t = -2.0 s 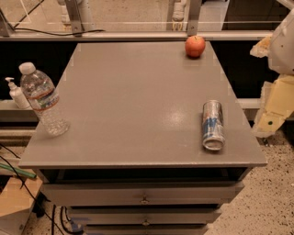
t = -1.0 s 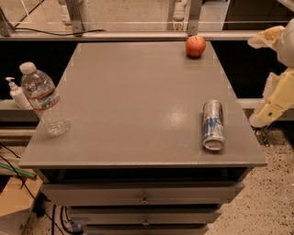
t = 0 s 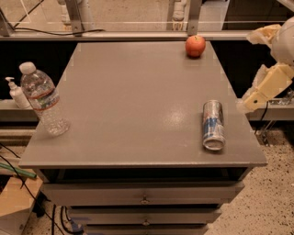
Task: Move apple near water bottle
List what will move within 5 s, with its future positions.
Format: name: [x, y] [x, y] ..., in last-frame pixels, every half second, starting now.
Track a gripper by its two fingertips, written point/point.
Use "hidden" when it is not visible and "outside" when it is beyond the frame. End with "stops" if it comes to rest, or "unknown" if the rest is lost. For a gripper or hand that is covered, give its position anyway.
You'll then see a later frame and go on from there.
robot gripper: [240, 108]/[248, 37] [233, 99]/[247, 39] [228, 90]/[246, 39] [221, 77]/[242, 36] [214, 73]/[236, 33] [204, 66]/[231, 31] [195, 61]/[225, 30] [190, 59]/[219, 32] [186, 57]/[215, 34] [182, 57]/[210, 35] [179, 56]/[204, 36]

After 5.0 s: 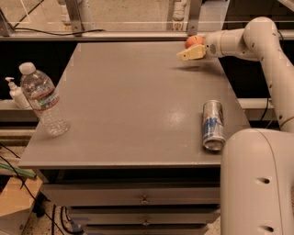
red apple: [195, 46] [193, 47] [193, 46] [192, 41] [189, 31] [186, 31] [177, 32] [159, 41] [141, 55] [128, 66] [124, 66]
robot gripper: [179, 56]/[204, 36] [183, 52]/[194, 38] [185, 50]/[192, 38] [185, 46]/[192, 33] [183, 37]/[190, 21] [179, 38]/[185, 21] [172, 41]/[175, 21] [155, 51]/[157, 28] [138, 65]/[138, 42] [126, 76]/[125, 52] [123, 76]/[121, 52]

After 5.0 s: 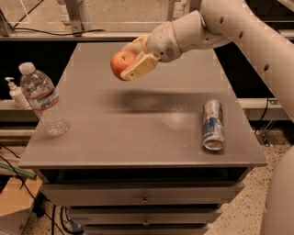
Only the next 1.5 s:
red apple: [124, 66] [115, 71] [105, 81] [99, 95]
robot gripper: [123, 76]/[121, 52] [115, 82]/[111, 57] [106, 91]/[101, 67] [101, 105]/[94, 81]

